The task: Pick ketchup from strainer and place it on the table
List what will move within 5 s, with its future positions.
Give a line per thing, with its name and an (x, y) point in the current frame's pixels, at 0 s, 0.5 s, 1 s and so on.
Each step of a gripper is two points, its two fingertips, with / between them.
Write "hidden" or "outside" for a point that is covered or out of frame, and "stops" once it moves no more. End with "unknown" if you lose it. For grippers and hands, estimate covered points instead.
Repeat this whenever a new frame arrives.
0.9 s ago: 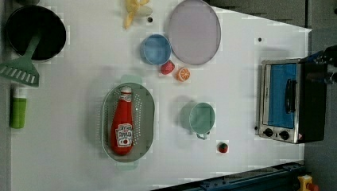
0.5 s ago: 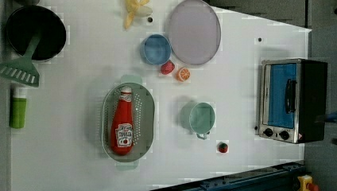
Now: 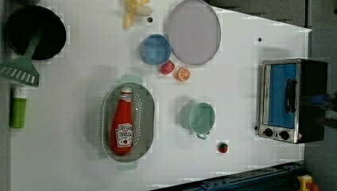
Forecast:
red ketchup bottle: (123, 125) (123, 125) (123, 125) (123, 125) (123, 125) (124, 125) (137, 126) (164, 117) (214, 92) (247, 85) (250, 92)
black robot gripper: (299, 99)/(311, 106) (208, 118)/(219, 121) (148, 127)/(157, 129) (124, 126)/(135, 128) (115, 129)/(127, 130) (114, 128)/(127, 129) (126, 130)/(137, 132) (152, 123)/(163, 125) (202, 96)/(216, 101) (236, 86)/(251, 92) (241, 92)/(255, 97)

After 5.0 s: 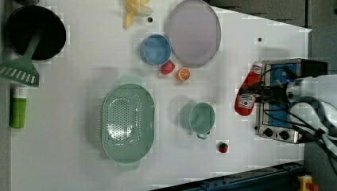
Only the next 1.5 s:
red ketchup bottle: (248, 91) (222, 102) (221, 99) (221, 99)
black robot gripper: (239, 92)/(253, 97) (214, 101)/(227, 105) (225, 93)/(240, 103) (258, 87)/(276, 99)

